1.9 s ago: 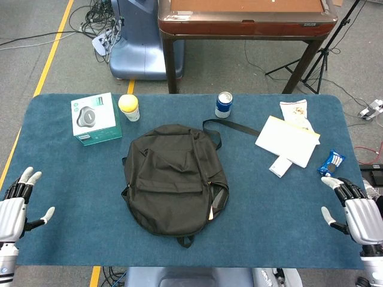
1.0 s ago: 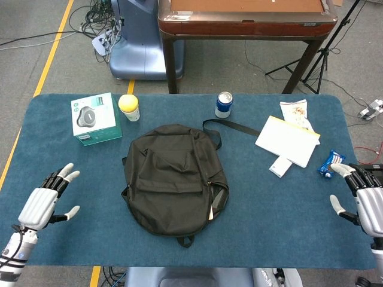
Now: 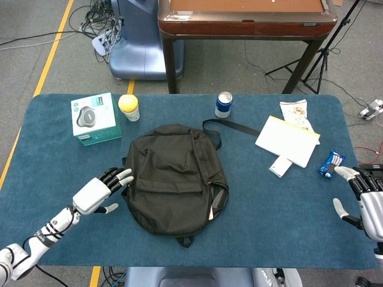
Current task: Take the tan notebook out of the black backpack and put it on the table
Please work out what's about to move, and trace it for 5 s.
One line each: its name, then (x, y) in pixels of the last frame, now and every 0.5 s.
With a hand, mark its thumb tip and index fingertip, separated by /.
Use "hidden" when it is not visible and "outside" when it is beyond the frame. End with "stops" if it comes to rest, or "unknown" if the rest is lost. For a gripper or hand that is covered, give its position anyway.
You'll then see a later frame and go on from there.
left hand: (117, 205)/(132, 178) (130, 210)/(149, 184) (141, 212)/(162, 190) (144, 202)/(159, 193) (145, 194)/(154, 182) (143, 179)/(146, 164) (141, 169)/(142, 151) stops
right hand: (335, 199)/(335, 169) (338, 201)/(339, 170) (342, 202)/(342, 171) (342, 203)/(343, 172) (337, 204)/(336, 173) (318, 209)/(312, 179) (279, 216)/(264, 190) (239, 224)/(219, 201) (217, 226)/(195, 203) (208, 225)/(186, 202) (203, 225)/(181, 202)

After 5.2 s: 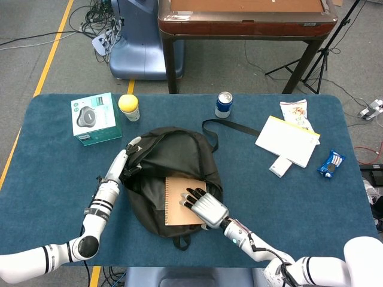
tan spiral notebook: (187, 199) (184, 193) (181, 186) (179, 181) (176, 179) (178, 184) (190, 196) (220, 189) (251, 187) (253, 189) (249, 173)
left hand: (141, 167)/(141, 148) (138, 167)/(139, 148) (137, 167)/(138, 147) (137, 166)/(137, 146) (136, 164)/(136, 145) (136, 163)/(136, 144) (135, 164)/(136, 145) (135, 166)/(136, 147) (135, 168)/(137, 149) (134, 170)/(136, 149) (133, 171)/(140, 151)
right hand: (202, 225)/(180, 202) (198, 218)/(179, 196) (194, 209)/(179, 191) (189, 200)/(179, 188) (185, 193)/(177, 184) (188, 189)/(179, 181) (200, 187)/(191, 177) (236, 179)/(228, 170) (269, 178)/(262, 171) (266, 169)/(259, 163) (268, 154)/(262, 127)

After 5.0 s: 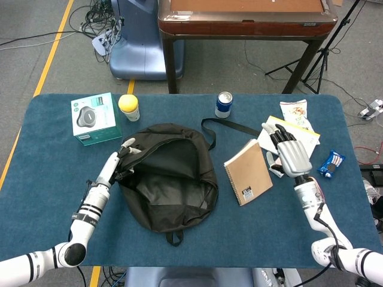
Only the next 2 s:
tan spiral notebook: (248, 172) (237, 172) stops
left hand: (133, 172)/(140, 151) (136, 177)/(134, 148) (127, 189)/(126, 150) (106, 190)/(101, 154) (80, 180)/(68, 145)
right hand: (268, 153)/(263, 124) (276, 147)/(270, 117) (289, 153)/(283, 122) (304, 171)/(297, 144) (311, 188)/(303, 180)

